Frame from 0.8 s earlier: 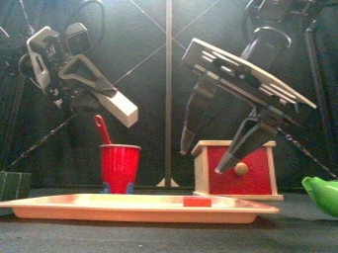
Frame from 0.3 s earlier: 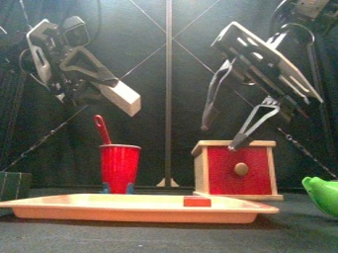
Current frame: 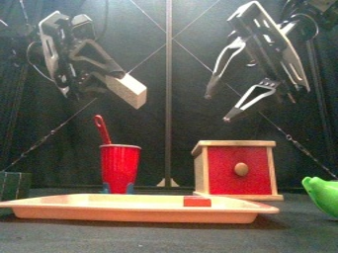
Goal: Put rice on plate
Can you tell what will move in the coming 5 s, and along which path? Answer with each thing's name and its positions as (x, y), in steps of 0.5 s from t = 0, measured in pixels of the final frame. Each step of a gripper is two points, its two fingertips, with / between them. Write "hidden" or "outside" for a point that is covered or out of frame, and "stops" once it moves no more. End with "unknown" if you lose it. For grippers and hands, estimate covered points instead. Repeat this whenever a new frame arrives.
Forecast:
speckled wooden rice block: (126, 89) (129, 73) (128, 71) (125, 83) (126, 82) (116, 93) (104, 118) (100, 141) (98, 159) (85, 183) (72, 196)
left gripper: (124, 76)/(115, 90) (128, 57)/(120, 74) (129, 57)/(120, 71) (128, 72)/(115, 77) (133, 72)/(112, 73) (127, 88)/(101, 85) (119, 116)/(90, 115) (116, 138)/(86, 140) (114, 157)/(83, 158) (118, 169)/(78, 170) (122, 170)/(74, 170)
right gripper: (207, 97)/(226, 119) (220, 79)/(232, 100) (226, 67)/(234, 86) (227, 63)/(234, 81) (234, 64)/(240, 81) (239, 66)/(245, 83) stops

